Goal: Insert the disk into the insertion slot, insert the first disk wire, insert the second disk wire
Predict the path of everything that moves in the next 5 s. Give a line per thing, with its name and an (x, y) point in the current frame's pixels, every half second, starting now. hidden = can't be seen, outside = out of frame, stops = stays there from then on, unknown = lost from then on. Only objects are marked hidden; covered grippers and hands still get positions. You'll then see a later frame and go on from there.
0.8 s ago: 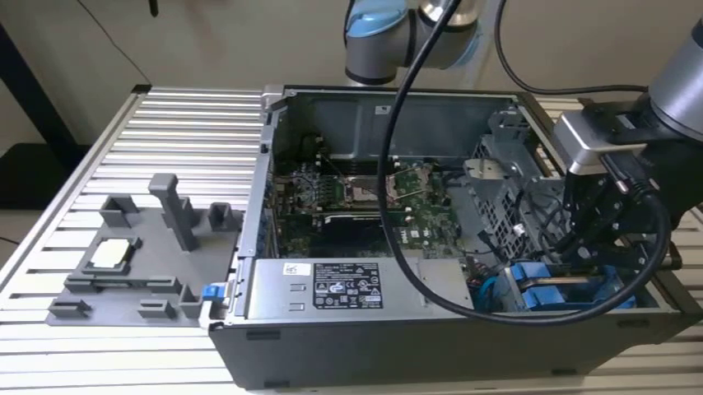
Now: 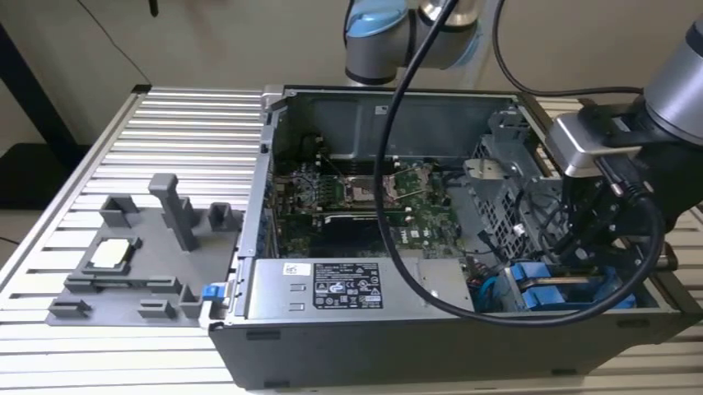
hard disk drive: (565, 275) (560, 281) (558, 284) (556, 287) (554, 290) stops

